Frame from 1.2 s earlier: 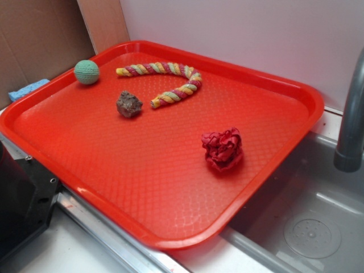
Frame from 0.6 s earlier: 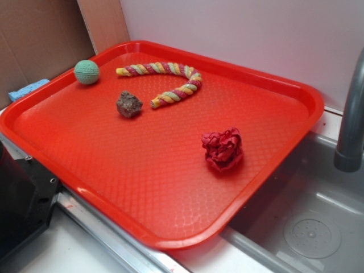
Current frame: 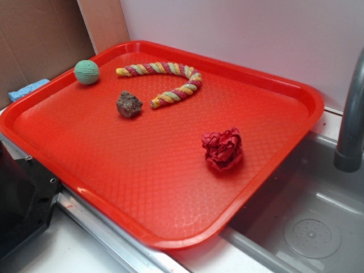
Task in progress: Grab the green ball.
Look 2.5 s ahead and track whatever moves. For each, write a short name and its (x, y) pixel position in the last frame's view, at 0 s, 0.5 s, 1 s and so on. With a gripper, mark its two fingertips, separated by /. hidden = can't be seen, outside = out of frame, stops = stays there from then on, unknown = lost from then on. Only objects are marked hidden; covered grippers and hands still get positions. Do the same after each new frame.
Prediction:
green ball: (87, 72) (87, 72) (87, 72) (92, 70) (91, 69) (75, 54)
robot's right gripper: outside (18, 25)/(60, 4) (48, 58)/(84, 39) (68, 80)/(100, 65) (80, 81)/(106, 69) (67, 62)/(86, 54)

